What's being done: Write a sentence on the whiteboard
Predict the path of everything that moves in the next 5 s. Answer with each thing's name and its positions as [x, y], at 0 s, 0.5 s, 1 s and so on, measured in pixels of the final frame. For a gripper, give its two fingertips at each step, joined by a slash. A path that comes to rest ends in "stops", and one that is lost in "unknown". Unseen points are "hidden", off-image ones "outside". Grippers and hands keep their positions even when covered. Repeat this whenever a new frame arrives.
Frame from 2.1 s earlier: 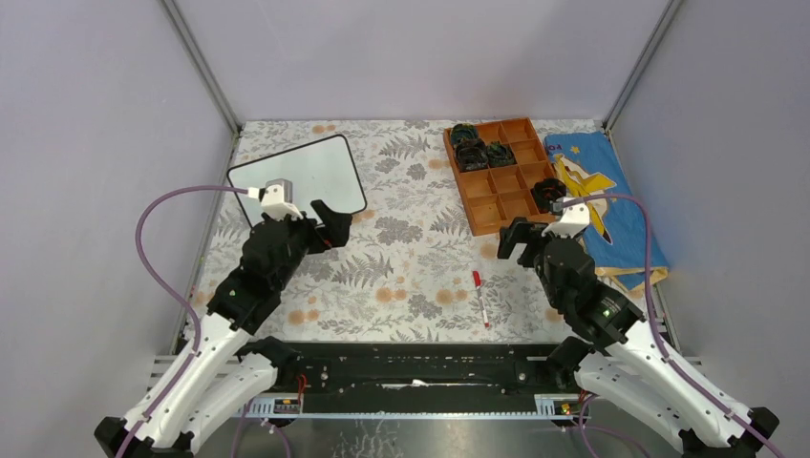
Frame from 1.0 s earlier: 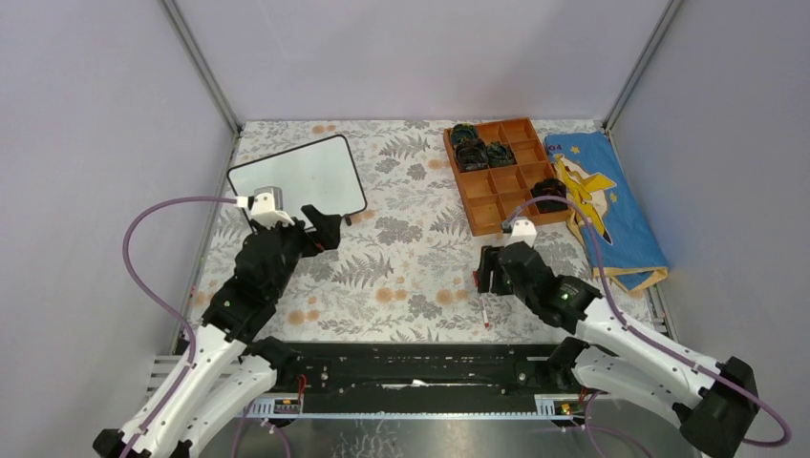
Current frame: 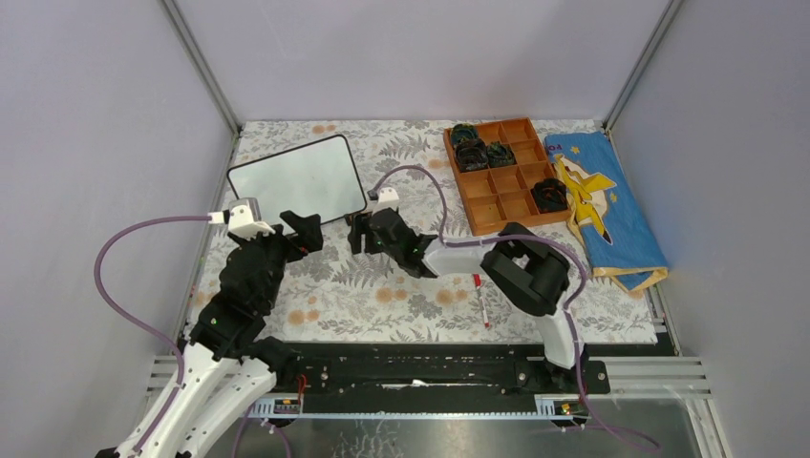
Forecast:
black-framed whiteboard: [297, 187] [297, 187] [297, 187] [297, 187] [299, 185] [327, 197] [382, 213] [393, 221] [395, 224] stops
robot's left gripper: [285, 224]/[319, 215] [285, 224]/[319, 215] [285, 224]/[319, 215] [288, 224]/[322, 215] [288, 224]/[322, 215] [288, 224]/[322, 215] [292, 224]/[326, 216] [295, 224]/[329, 217] stops
robot's right gripper: [349, 237]/[373, 232] [340, 232]/[362, 227] [339, 223]/[358, 219] [342, 221]/[355, 218] [348, 220]/[353, 219] [375, 232]/[379, 231] [424, 255]/[428, 254] [435, 262]/[439, 262] [438, 268]/[451, 264] [442, 269]/[466, 262] [472, 290]/[496, 288]

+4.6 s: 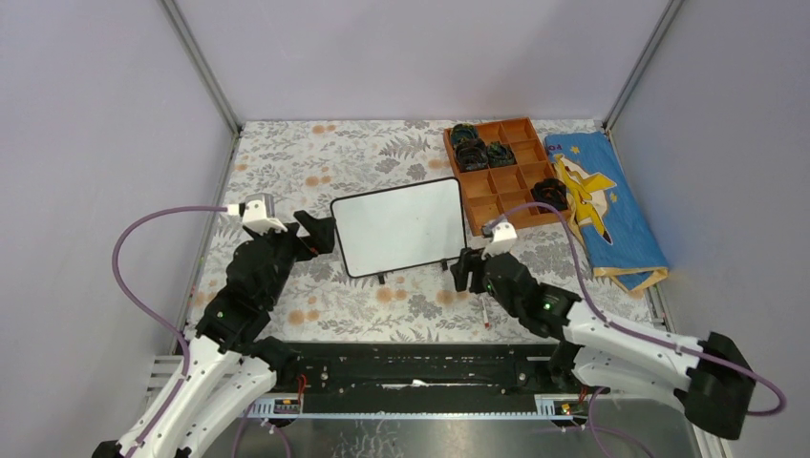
white marker pen: [482, 301] [482, 301] [482, 301] [482, 301] [481, 301] [479, 302] [478, 302] [468, 290] [438, 273] [411, 268] [401, 269]
red marker cap: hidden hidden [476, 277] hidden hidden hidden [475, 278] [462, 263] [427, 243] [398, 239] [390, 242]
robot's left gripper: [301, 223]/[335, 218] [300, 223]/[333, 217] [300, 225]/[333, 218] [306, 226]/[339, 221] [307, 226]/[339, 222] [307, 226]/[339, 222] [306, 226]/[338, 221] [313, 220]/[343, 220] [374, 223]/[386, 237] [392, 229]/[395, 242] [397, 234]/[397, 240]
robot's right gripper: [452, 267]/[475, 263] [473, 288]/[496, 287] [472, 288]/[492, 288] [472, 289]/[486, 288] [475, 294]/[484, 293] [474, 296]/[484, 295] [479, 296]/[479, 296] [470, 278]/[470, 278] [432, 258]/[432, 258] [403, 261]/[403, 261] [397, 260]/[397, 260]

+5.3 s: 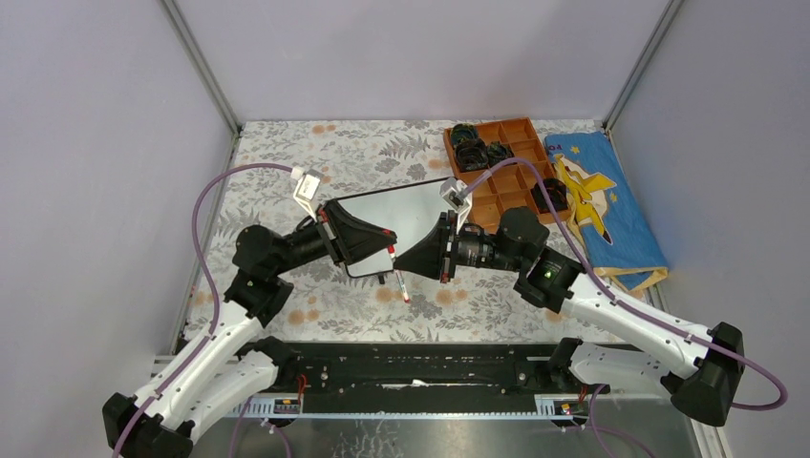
white marker pen: [399, 271] [395, 276] [397, 275] [406, 284] [433, 283] [493, 271] [519, 265] [532, 264] [540, 266] stops
red marker cap: [389, 243] [382, 248] [377, 241] [371, 229] [372, 235] [388, 278] [424, 302] hidden hidden hidden [478, 301]
robot's left gripper: [397, 237]/[398, 238] [390, 238]/[390, 240] [386, 234]/[386, 235] [377, 222]/[378, 223] [363, 219]/[365, 219] [381, 264]/[384, 264] [453, 294]/[457, 296] [471, 298]/[475, 300] [477, 297]/[480, 299] [477, 294]/[484, 298] [471, 286]/[485, 295]
robot's right gripper: [394, 262]/[394, 262] [388, 267]/[393, 253] [379, 258]/[379, 258] [392, 272]/[392, 272] [425, 265]/[425, 265] [494, 253]/[494, 253] [516, 247]/[516, 247] [533, 247]/[533, 247] [537, 248]/[537, 248] stops

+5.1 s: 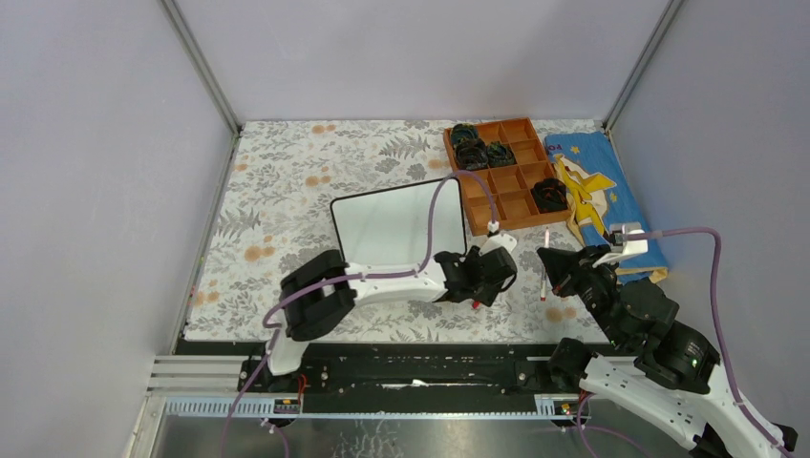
white marker pen: [545, 264] [513, 264] [452, 274] [423, 289] [423, 298] [427, 303] [425, 290] [425, 271] [426, 254] [425, 245] [425, 244]
robot's left gripper: [471, 279]/[488, 289] [426, 232]/[454, 239] [369, 254]/[390, 269] [399, 270]/[412, 292] [411, 276]/[414, 288] [416, 285]/[416, 285] [409, 271]/[409, 271] [402, 257]/[402, 257] [405, 241]/[405, 241] [398, 231]/[398, 231] [398, 231]/[398, 231]
robot's right gripper: [542, 248]/[542, 248] [520, 243]/[520, 243] [427, 265]/[427, 265] [405, 281]/[405, 281] [408, 291]/[408, 291] [411, 294]/[411, 294] [418, 297]/[418, 276] [419, 280]/[419, 266] [424, 256]/[425, 247] [421, 243]/[422, 238] [419, 242]/[420, 239]

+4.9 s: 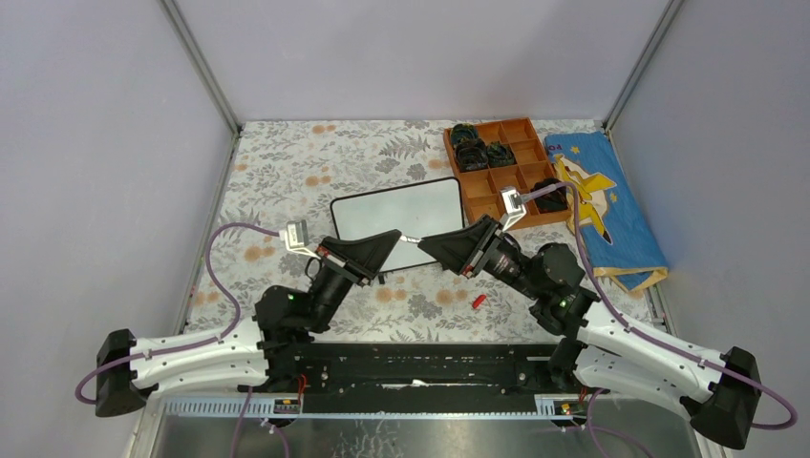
white marker pen: [425, 244] [425, 244] [425, 244] [425, 244] [425, 245] [425, 245] [425, 246] [435, 244] [466, 238] [473, 244] [464, 250]
robot's left gripper: [399, 231]/[399, 231] [398, 231]/[398, 231] [400, 232]/[400, 232] [399, 232]/[399, 232] [400, 235]/[400, 235] [400, 235]/[400, 235] [400, 234]/[400, 234] [399, 235]/[399, 235] [366, 245]/[387, 241] [336, 224]/[375, 229] [302, 225]/[332, 217]
robot's right gripper: [420, 242]/[420, 239] [420, 241]/[421, 237] [419, 240]/[420, 238] [419, 240]/[419, 239] [418, 240]/[419, 239] [418, 240]/[418, 239] [417, 241]/[417, 240] [416, 242]/[416, 241] [456, 230]/[457, 229] [463, 236]/[465, 235] [458, 243]/[460, 242]

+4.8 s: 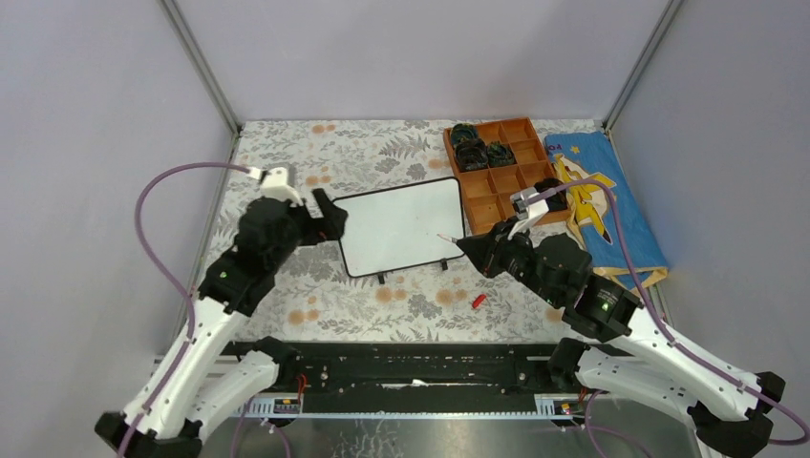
white marker pen: [467, 249] [460, 250] [443, 251] [422, 256] [411, 262] [406, 263] [424, 262] [445, 264] [457, 261] [470, 256] [458, 263]
robot's left gripper: [312, 216]/[346, 212] [309, 242]/[336, 232] [295, 219]/[324, 211] [320, 218]/[345, 211] [325, 221]/[348, 214] [329, 228]/[348, 220] [327, 199]/[352, 197] [380, 171]/[403, 185] [374, 164]/[407, 178] [309, 167]/[340, 163] [318, 230]/[331, 221]
robot's right gripper: [460, 241]/[462, 240] [454, 244]/[456, 243] [429, 247]/[431, 246] [415, 245]/[418, 243] [402, 252]/[404, 250] [395, 253]/[398, 252] [415, 254]/[418, 252] [437, 260]/[439, 258] [446, 256]/[448, 255] [462, 251]/[464, 249] [450, 257]/[453, 255]

